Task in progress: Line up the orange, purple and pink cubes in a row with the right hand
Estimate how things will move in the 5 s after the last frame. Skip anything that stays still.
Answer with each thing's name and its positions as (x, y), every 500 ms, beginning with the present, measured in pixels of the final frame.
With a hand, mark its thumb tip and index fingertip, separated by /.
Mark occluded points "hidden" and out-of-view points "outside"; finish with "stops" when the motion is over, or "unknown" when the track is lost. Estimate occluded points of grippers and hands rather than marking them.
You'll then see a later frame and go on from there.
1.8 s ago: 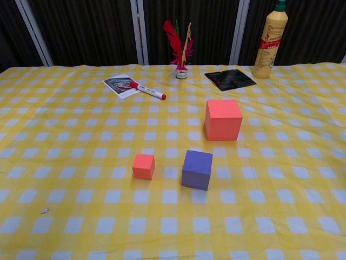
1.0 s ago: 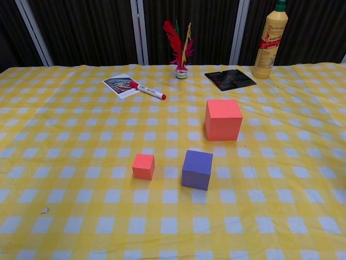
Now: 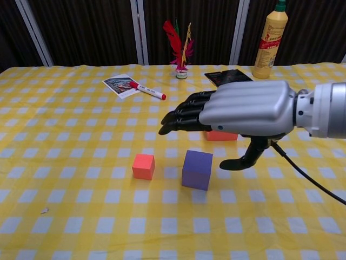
purple cube: (197, 170) (197, 170) (197, 170) (198, 170) (199, 156) (188, 132) (176, 125) (183, 122) (192, 122) (200, 124) (205, 126)
large pink cube: (223, 120) (223, 120) (223, 120) (223, 120) (223, 120) (223, 120) (223, 120) (223, 120) (224, 119) (228, 119) (231, 119)
five-fingered robot hand: (221, 166)/(160, 133) (220, 169)/(163, 142) (219, 173)/(169, 152) (217, 176)/(181, 162) (211, 162)/(186, 148) (196, 140)/(178, 120) (182, 133)/(168, 112) (186, 129)/(176, 109) (195, 129)/(185, 109) (202, 131)/(193, 111) (207, 133)/(197, 113)

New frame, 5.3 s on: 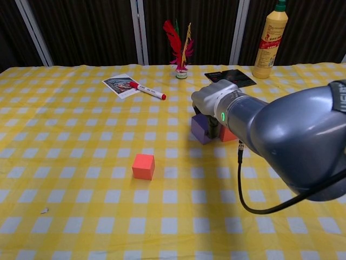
small orange cube: (144, 167) (144, 167) (144, 167) (144, 167) (144, 167) (144, 167) (144, 167) (143, 167) (142, 170) (143, 179) (141, 182)
five-fingered robot hand: (208, 135)/(198, 115) (212, 135)/(202, 116) (214, 135)/(204, 116) (215, 137)/(201, 115) (209, 135)/(185, 99) (196, 151)/(174, 118) (165, 177)/(147, 143) (159, 184)/(146, 154) (151, 186)/(141, 158) (147, 191)/(139, 167) (139, 193)/(135, 171)

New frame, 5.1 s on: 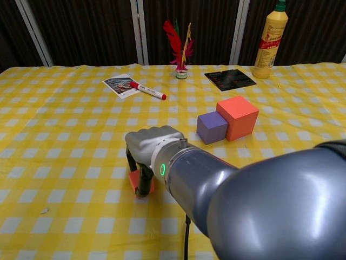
small orange cube: (141, 183) (143, 162) (163, 138) (177, 133) (187, 133) (193, 134) stops
five-fingered robot hand: (138, 193)/(134, 172) (141, 173)/(135, 152) (162, 147)/(155, 129) (175, 141)/(169, 125) (186, 140)/(179, 124) (192, 141)/(186, 126) (195, 142)/(187, 125) (192, 135)/(181, 123) (190, 142)/(176, 132) (192, 149)/(177, 140) (179, 135)/(162, 124)

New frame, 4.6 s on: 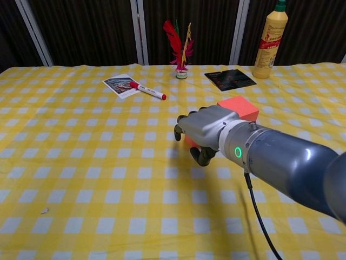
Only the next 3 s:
small orange cube: (195, 135) (195, 135) (195, 135) (196, 135) (205, 133) stops
large pink cube: (237, 118) (237, 118) (237, 118) (237, 118) (244, 116) stops
five-fingered robot hand: (192, 149)/(178, 140) (175, 132)/(158, 120) (188, 146)/(172, 135) (201, 150)/(187, 139) (209, 149)/(195, 138) (200, 140)/(175, 116) (311, 138)/(284, 84)

